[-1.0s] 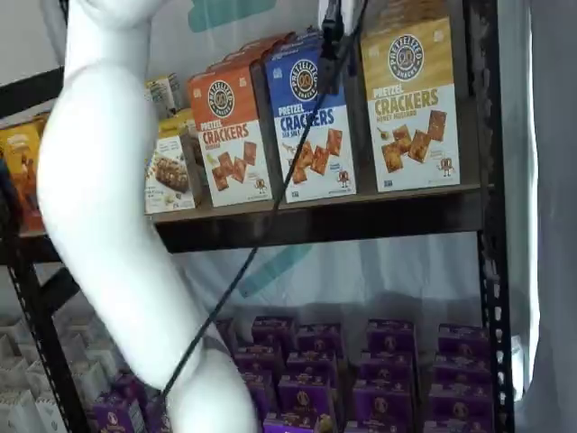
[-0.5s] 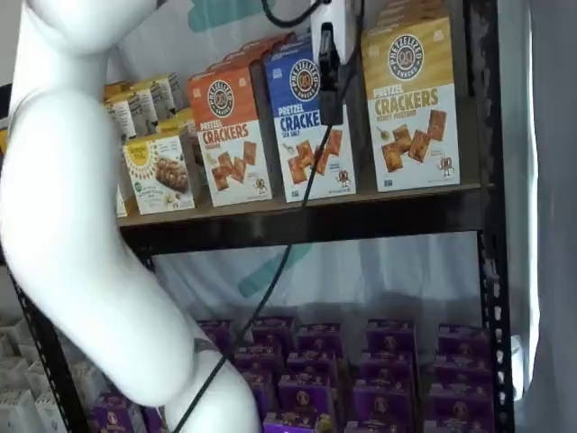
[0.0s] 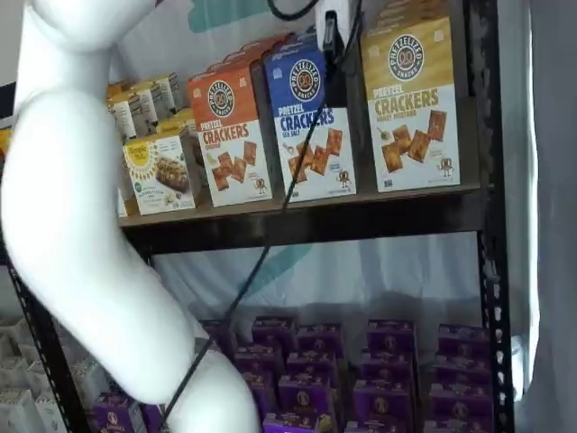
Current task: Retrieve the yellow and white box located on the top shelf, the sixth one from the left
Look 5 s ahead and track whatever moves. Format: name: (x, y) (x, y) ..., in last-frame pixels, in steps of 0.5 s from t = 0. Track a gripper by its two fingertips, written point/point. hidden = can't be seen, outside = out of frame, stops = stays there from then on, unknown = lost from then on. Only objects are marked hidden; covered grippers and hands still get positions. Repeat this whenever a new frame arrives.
robot gripper: (336, 106)/(351, 88) (334, 77)/(352, 69) (344, 63)/(359, 56) (359, 60)/(370, 51) (365, 66)/(374, 55) (370, 73)/(379, 60) (377, 75)/(384, 63) (382, 74)/(389, 61) (383, 69)/(389, 59) stops

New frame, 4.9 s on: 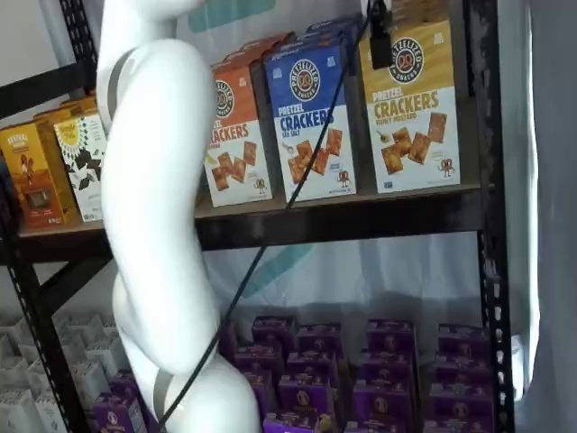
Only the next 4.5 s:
yellow and white pretzel cracker box: (411, 108) (411, 108) (409, 106) (408, 106) (402, 103) (398, 107) (380, 128) (342, 160) (309, 188) (294, 201)
robot gripper: (381, 68)/(389, 58) (381, 67)/(388, 59) (381, 64)/(387, 57) (381, 61)/(387, 55) (375, 58)/(382, 52) (370, 61)/(377, 55) (349, 79)/(357, 72) (310, 113)/(319, 105) (277, 139)/(287, 130) (261, 151)/(271, 142)

